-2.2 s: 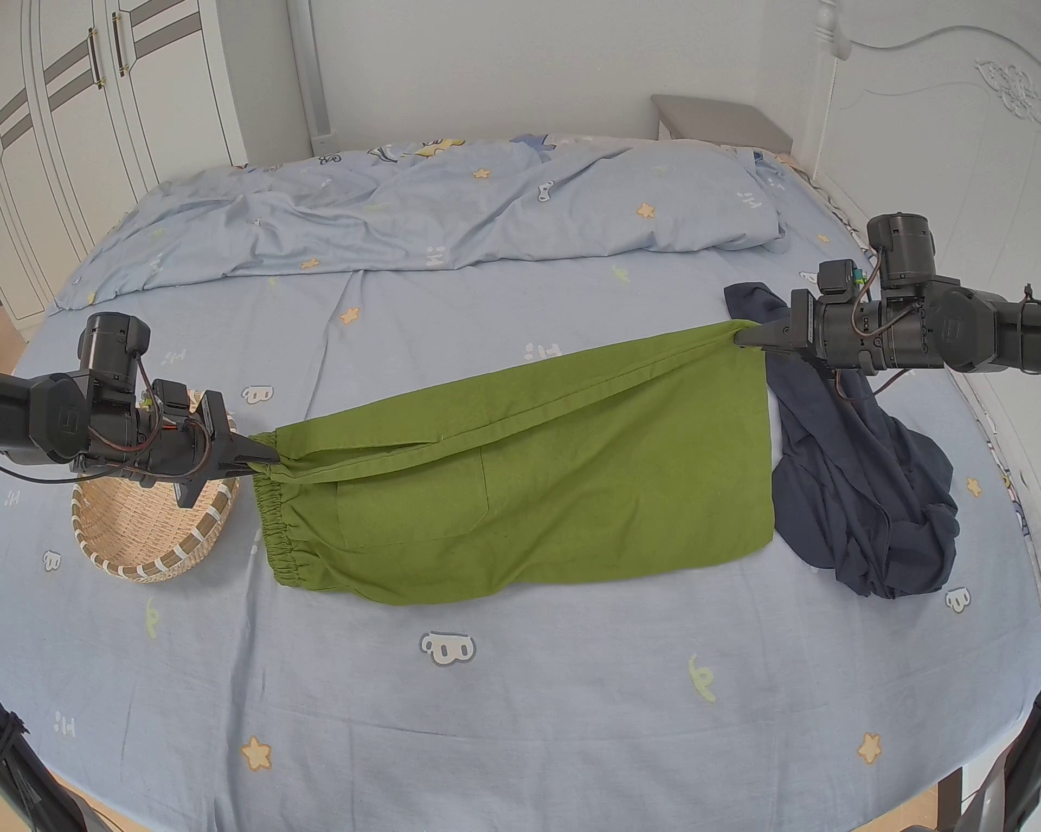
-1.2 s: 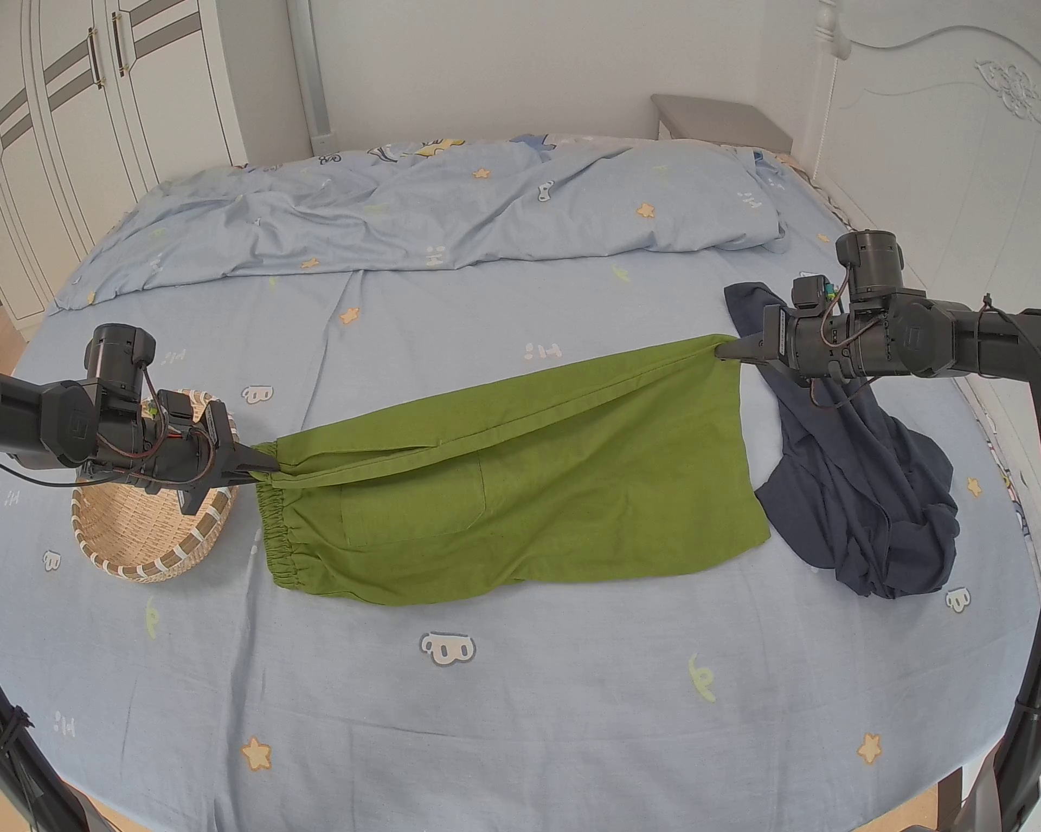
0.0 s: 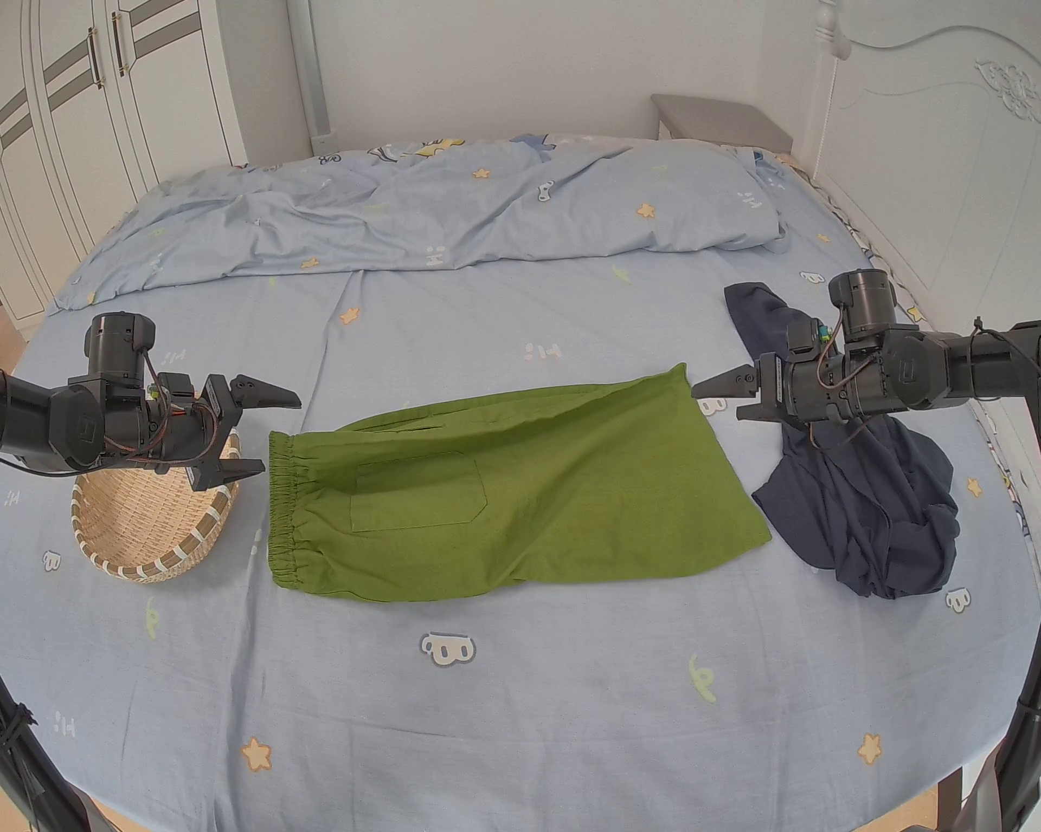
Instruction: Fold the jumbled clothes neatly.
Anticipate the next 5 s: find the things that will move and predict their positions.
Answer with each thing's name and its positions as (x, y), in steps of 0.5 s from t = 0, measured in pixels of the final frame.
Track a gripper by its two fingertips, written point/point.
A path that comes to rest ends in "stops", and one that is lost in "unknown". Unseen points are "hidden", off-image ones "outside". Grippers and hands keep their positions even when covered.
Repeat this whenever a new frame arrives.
robot's left gripper: (259, 461)/(292, 399) (312, 475)/(350, 419) (317, 424)/(356, 373) (304, 462)/(343, 406) (259, 508)/(294, 471) (272, 516)/(312, 488) (295, 521)/(337, 495) (317, 513)/(323, 509) (312, 508)/(319, 504) stops
robot's right gripper: (691, 396)/(733, 416) (724, 413)/(764, 434) (731, 407)/(771, 428) (731, 407)/(770, 428) (726, 415)/(765, 433) (723, 413)/(763, 431) (722, 413)/(761, 430) (721, 413)/(760, 430) (707, 431)/(748, 447) (699, 463)/(740, 477) (686, 480)/(728, 493)

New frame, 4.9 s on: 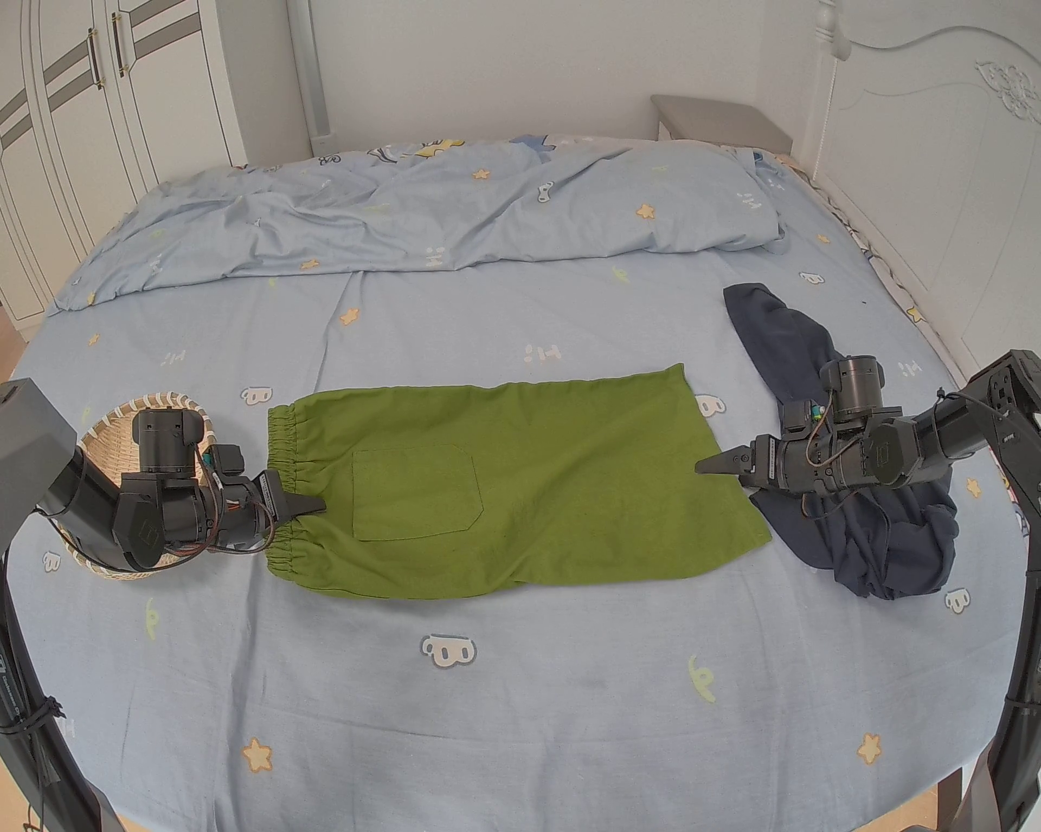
green shorts: (507, 484) (507, 487) (507, 487) (508, 491) (509, 496) (511, 535) (511, 618) (499, 697) (494, 697) (486, 696) (446, 691)
robot's left gripper: (311, 504)/(318, 500) (312, 503)/(318, 499) (312, 503)/(318, 499) (312, 503)/(318, 499) (306, 517)/(312, 512) (291, 540)/(299, 536) (260, 622)/(268, 619) (249, 698)/(257, 697) (239, 685)/(247, 684) (239, 683)/(247, 682) (214, 661)/(222, 661)
robot's right gripper: (691, 475)/(733, 488) (669, 496)/(711, 508) (670, 497)/(708, 509) (708, 490)/(711, 492) (716, 482)/(719, 484) (739, 501)/(742, 503) (761, 588)/(765, 589) (752, 694)/(755, 694) (748, 699)/(751, 699) (734, 703)/(762, 702) (732, 684)/(773, 682)

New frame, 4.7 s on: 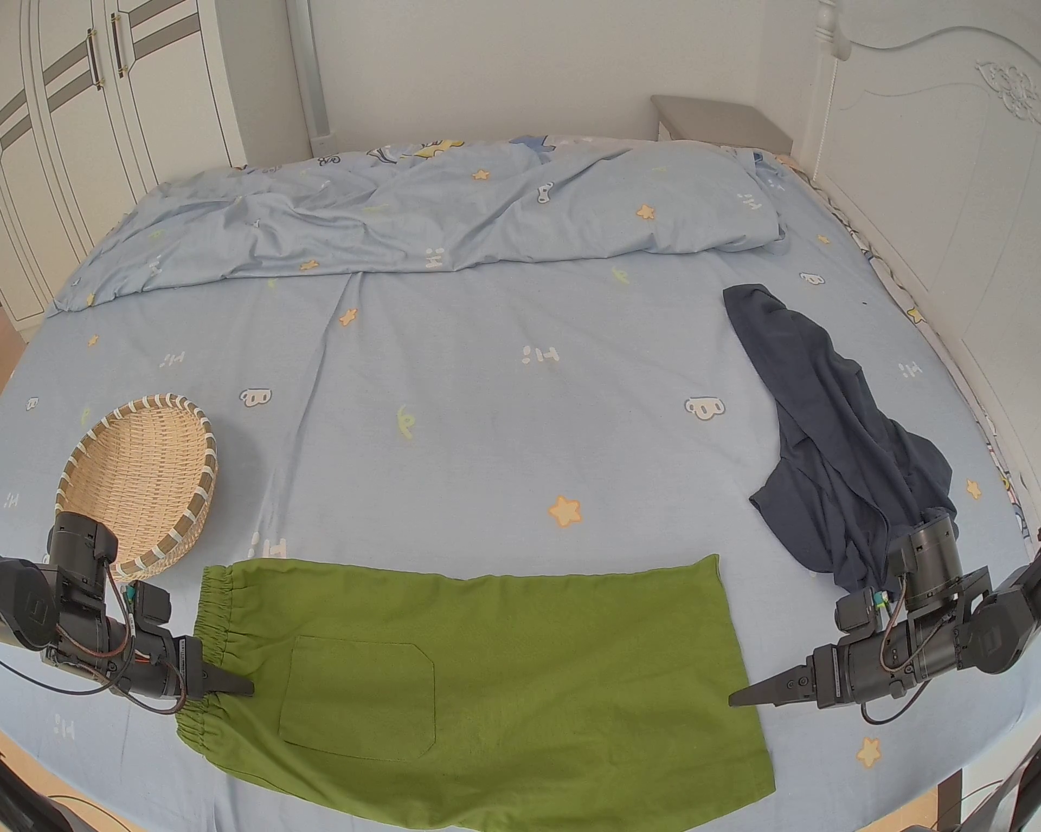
green shorts: (481, 697) (422, 686) (428, 685) (450, 685) (488, 691) (506, 694) (521, 698) (522, 702) stops
robot's left gripper: (239, 681)/(246, 680) (175, 642)/(184, 643) (163, 616)/(173, 619) (254, 625)/(267, 631) (405, 677)/(423, 682) (502, 692)/(522, 694) (560, 701)/(581, 702) (573, 683)/(701, 667) (433, 648)/(515, 633) (350, 691)/(404, 689) (413, 712)/(471, 709)
robot's right gripper: (726, 703)/(769, 701) (737, 652)/(777, 652) (734, 607)/(774, 608) (742, 598)/(782, 601) (745, 596)/(785, 599) (745, 596)/(785, 600) (744, 599)/(785, 603) (747, 598)/(787, 602) stops

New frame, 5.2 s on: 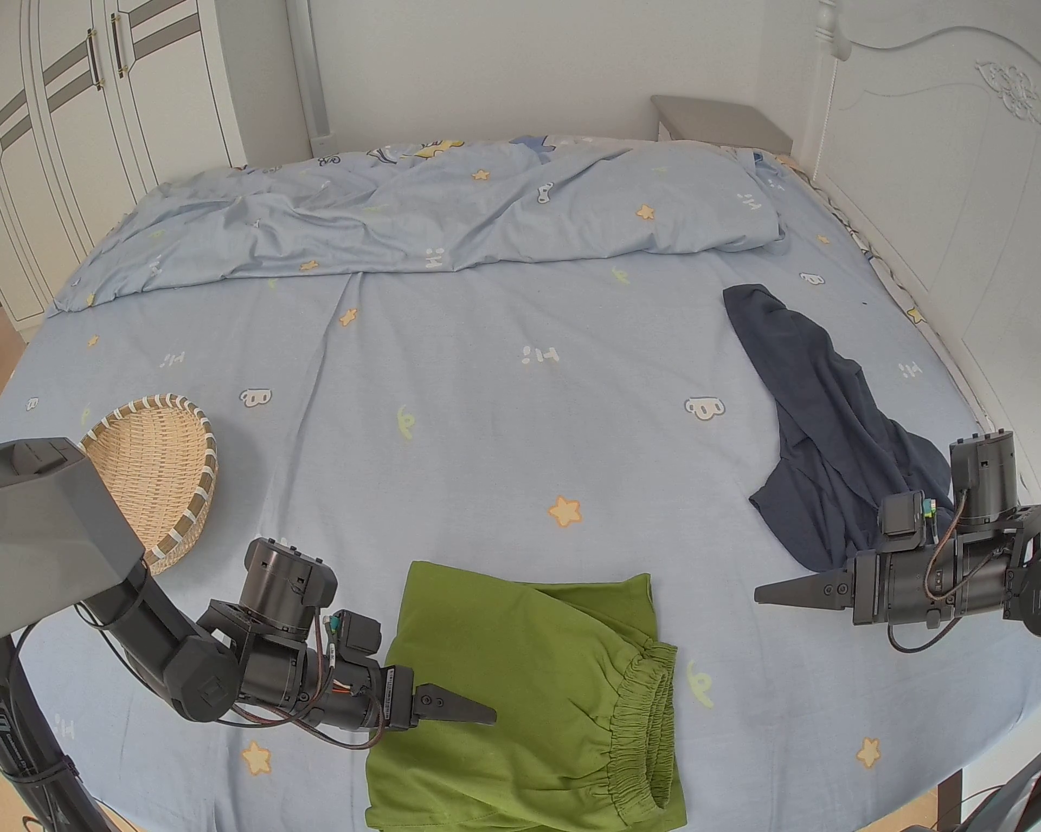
green shorts: (524, 707) (517, 700) (483, 661) (453, 626) (443, 612) (436, 596) (423, 570) (408, 570) (413, 557) (418, 544) (364, 481)
round wicker basket: (137, 487) (137, 487) (137, 487) (137, 487) (138, 485) (143, 473) (146, 466) (153, 468) (193, 474) (233, 479) (233, 480)
robot's left gripper: (429, 716)/(487, 711) (436, 705)/(442, 704) (414, 652)/(421, 651) (397, 601)/(404, 600) (392, 590)/(399, 589) (391, 584)/(398, 584) (384, 550)/(391, 550) (367, 546)/(374, 546) (372, 553)/(378, 553) (389, 519)/(395, 521) (342, 424)/(349, 427)
robot's right gripper: (753, 598)/(791, 597) (751, 600)/(789, 600) (748, 565)/(789, 566) (751, 521)/(795, 525) stops

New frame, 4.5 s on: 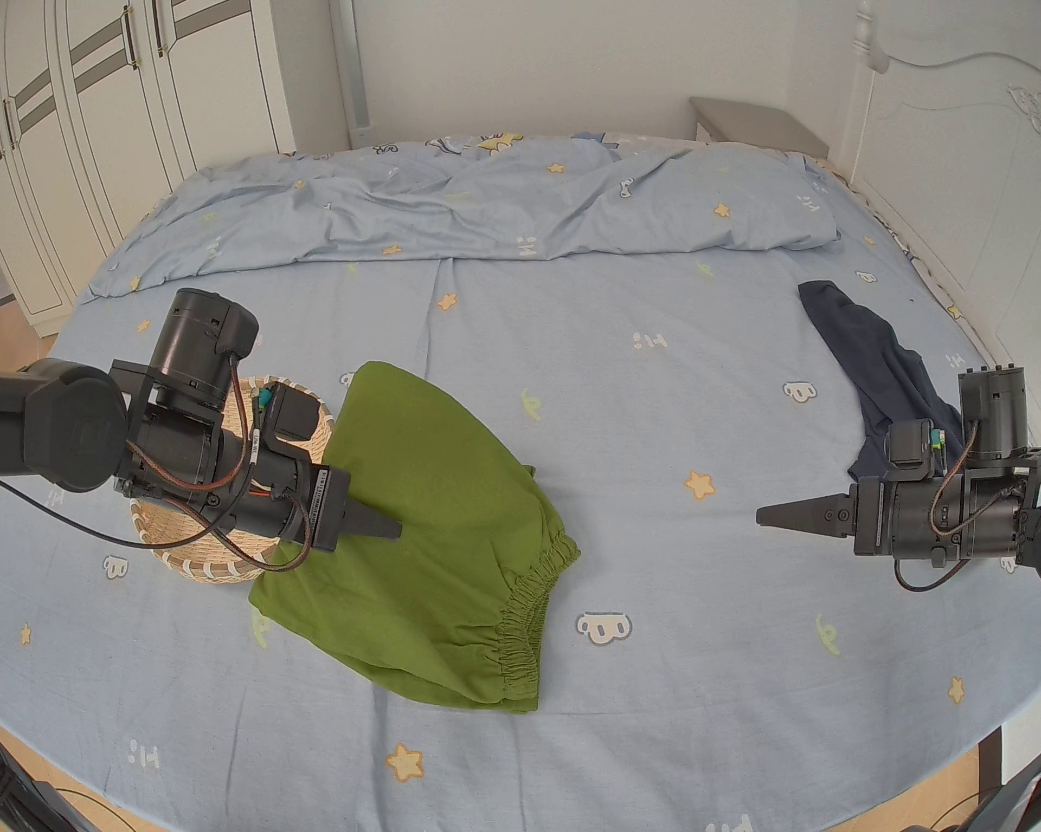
green shorts: (418, 544) (364, 481) (310, 417) (274, 401) (263, 458) stops
robot's left gripper: (389, 519)/(395, 521) (342, 424)/(349, 427) (276, 335)/(282, 335) (218, 346)/(223, 345) (187, 439)/(193, 437) (204, 491)/(209, 490) (209, 501)/(226, 498) (170, 490)/(232, 477) (99, 447)/(169, 433) (21, 459)/(88, 440) outside/(40, 681)
robot's right gripper: (754, 519)/(798, 522) (756, 517)/(800, 520) (758, 513)/(802, 517) (763, 506)/(807, 510) (765, 504)/(808, 508) (768, 502)/(810, 506) (768, 503)/(810, 506) (767, 504)/(810, 508) (778, 508)/(819, 507) (928, 591)/(943, 538) (986, 759)/(1005, 681)

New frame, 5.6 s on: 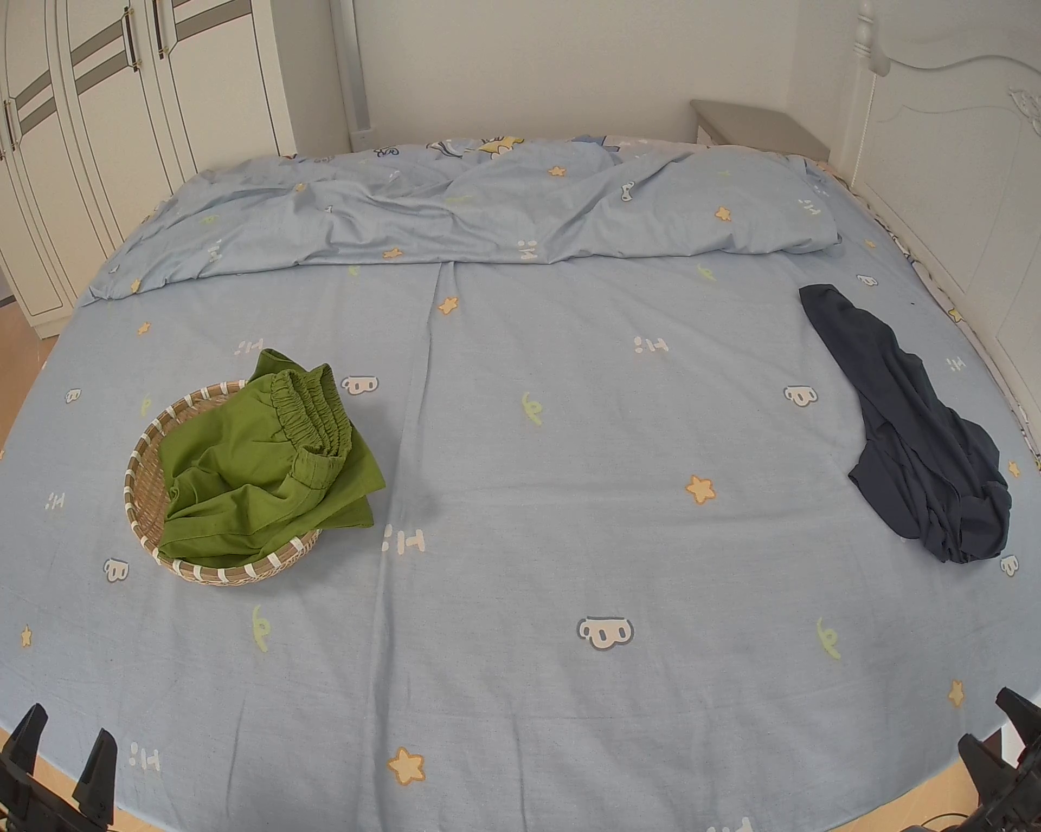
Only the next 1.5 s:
robot's right gripper: (956, 742)/(994, 696) (984, 689)/(1037, 655) (984, 690)/(1038, 656) (979, 697)/(1034, 659)

